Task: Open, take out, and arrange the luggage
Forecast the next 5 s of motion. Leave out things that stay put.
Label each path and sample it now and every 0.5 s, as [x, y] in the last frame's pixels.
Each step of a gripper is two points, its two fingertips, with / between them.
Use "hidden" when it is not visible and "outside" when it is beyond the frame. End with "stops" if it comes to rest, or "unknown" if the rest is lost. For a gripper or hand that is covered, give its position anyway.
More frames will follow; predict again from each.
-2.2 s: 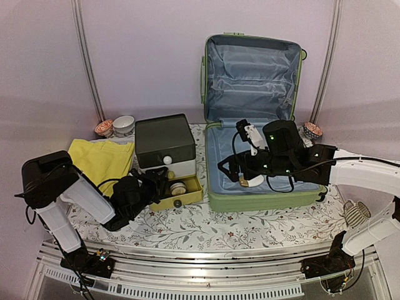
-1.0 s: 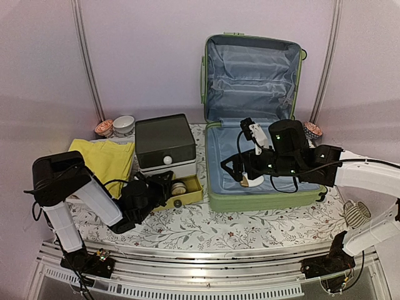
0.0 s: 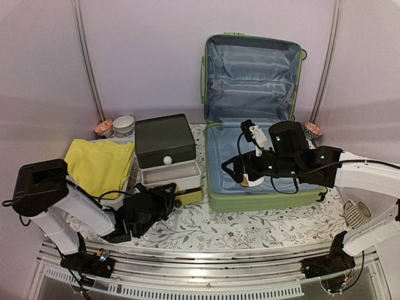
robot's left gripper: [175, 192]/[175, 186] [176, 197]/[176, 191] [171, 211]/[174, 192] [148, 195]/[161, 181] [135, 176]/[153, 173] [141, 173]/[161, 177] [141, 165]/[160, 169] [145, 165]/[163, 171] [146, 165]/[163, 171] [146, 165]/[162, 170] [144, 164]/[160, 169]
robot's right gripper: [222, 166]/[244, 158] [225, 167]/[248, 158] [245, 157]/[268, 155] [243, 177]/[265, 171] [247, 163]/[271, 166] [249, 163]/[273, 173] [244, 171]/[266, 184] [240, 173]/[261, 186] [239, 172]/[260, 186] [240, 171]/[260, 184] [245, 173]/[260, 181]

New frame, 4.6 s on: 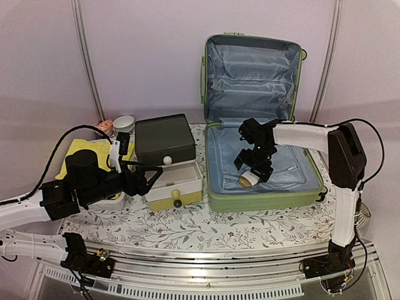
white bottle with brown cap: [251, 178] [251, 178] [231, 171] [211, 164] [189, 161] hidden hidden hidden [184, 176] stops
robot's left gripper: [145, 165]/[162, 169] [143, 164]/[159, 168] [144, 165]/[161, 169] [145, 167]/[162, 170] [138, 168]/[155, 169] [133, 168]/[150, 168] [134, 168]/[150, 168] [138, 172]/[154, 172] stops
robot's right gripper: [240, 169]/[260, 181] [246, 172]/[261, 180] [244, 154]/[259, 162] [213, 146]/[229, 148] [174, 159]/[192, 149] [173, 161]/[190, 149] [164, 171]/[187, 152] [172, 150]/[194, 137] [191, 159]/[192, 159] [187, 173]/[188, 173] [185, 171]/[185, 171]

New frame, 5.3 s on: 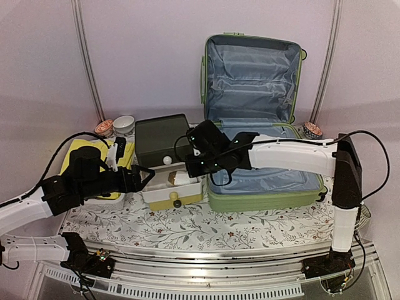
white drawer with yellow knob: [171, 182] [171, 182] [171, 182] [171, 182] [171, 182] [171, 182] [171, 182] [169, 176] [168, 171] [167, 168] [168, 167]
robot's left gripper: [138, 173]/[154, 173] [136, 169]/[153, 169] [137, 170]/[155, 171] [137, 170]/[154, 170] [158, 184]/[167, 184] [171, 218]/[174, 218] [161, 207]/[161, 207] [160, 186]/[160, 186] [161, 176]/[161, 176] [164, 168]/[164, 168] [161, 173]/[161, 173]
robot's right gripper: [191, 166]/[191, 166] [227, 139]/[230, 139] [260, 149]/[276, 151] [255, 153]/[274, 157] [256, 160]/[272, 164] [258, 161]/[265, 163] stops

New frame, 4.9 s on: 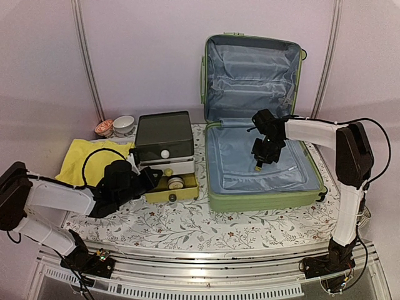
yellow drawer with dark knob: [171, 188] [171, 188] [171, 188] [170, 184] [170, 181] stops
robot's left gripper: [161, 172]/[161, 172] [160, 200]/[160, 200] [159, 202]/[159, 202] [163, 187]/[163, 187] [166, 184]/[166, 184] [157, 180]/[164, 176] [155, 178]/[165, 177] [157, 179]/[160, 182] [156, 182]/[156, 182] [155, 175]/[155, 175] [156, 177]/[156, 177]
robot's right gripper: [259, 159]/[263, 161] [259, 160]/[263, 162] [259, 159]/[264, 161] [259, 158]/[264, 159] [259, 156]/[264, 158] [260, 157]/[265, 159] [261, 157]/[266, 159] [261, 157]/[266, 159] [261, 156]/[265, 157] [258, 155]/[269, 158] [259, 151]/[270, 154]

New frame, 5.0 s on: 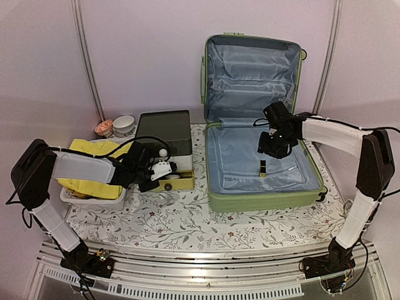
robot's left gripper: [156, 177]/[156, 177] [158, 184]/[158, 184] [156, 188]/[156, 188] [157, 164]/[161, 172] [168, 176]/[168, 176] [171, 177]/[171, 177] [176, 182]/[176, 182] [177, 185]/[177, 185] [154, 176]/[174, 180] [145, 186]/[167, 181] [156, 186]/[179, 181]

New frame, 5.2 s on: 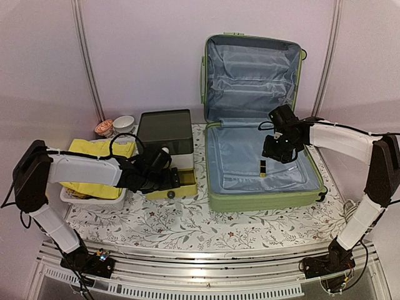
robot's left gripper: [155, 184]/[178, 180] [155, 182]/[175, 179] [153, 187]/[171, 184] [150, 193]/[169, 193] [169, 174]/[169, 174] [159, 175]/[159, 175] [164, 185]/[164, 185] [164, 189]/[164, 189] [162, 192]/[161, 200] [156, 172]/[160, 198] [125, 138]/[144, 139]
robot's right gripper: [264, 154]/[274, 157] [264, 154]/[274, 157] [264, 155]/[274, 158] [264, 156]/[274, 159] [264, 156]/[274, 158] [264, 156]/[274, 158] [265, 153]/[275, 156] [265, 153]/[275, 156] [265, 153]/[275, 156] [264, 153]/[274, 156] [230, 138]/[242, 140]

